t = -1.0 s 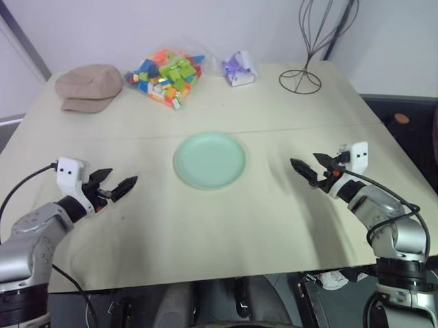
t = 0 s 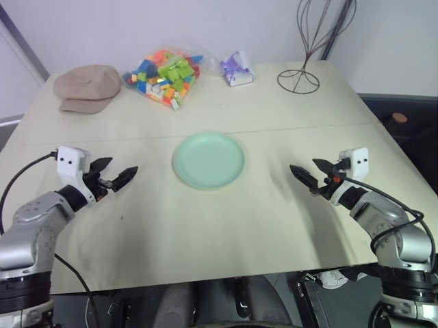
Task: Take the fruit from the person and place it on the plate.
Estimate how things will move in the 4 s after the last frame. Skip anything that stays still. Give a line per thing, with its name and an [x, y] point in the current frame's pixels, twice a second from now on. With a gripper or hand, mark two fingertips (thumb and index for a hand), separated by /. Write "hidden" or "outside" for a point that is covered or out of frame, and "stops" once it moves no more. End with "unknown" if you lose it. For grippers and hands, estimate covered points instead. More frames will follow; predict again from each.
orange fruit: hidden hidden [160, 96] [156, 102] [152, 102] [150, 103] [151, 107] [166, 150] [191, 164]
left gripper: [113, 158]/[138, 167] [113, 156]/[138, 165] [112, 155]/[138, 164] [109, 138]/[136, 152] [119, 106]/[150, 123] [138, 99]/[168, 113] [140, 97]/[172, 109] [159, 139]/[186, 156] [189, 130]/[211, 147]
right gripper: [289, 165]/[312, 159] [290, 163]/[312, 158] [290, 162]/[313, 156] [286, 150]/[310, 144] [281, 152]/[303, 146] [280, 155]/[303, 150] [282, 157]/[304, 152] [282, 159]/[305, 154] [281, 163]/[305, 159]
human hand: outside outside [153, 79]/[168, 107] [148, 85]/[166, 112] [144, 85]/[163, 112] [143, 87]/[163, 112] [144, 90]/[163, 113] [270, 83]/[272, 94] outside

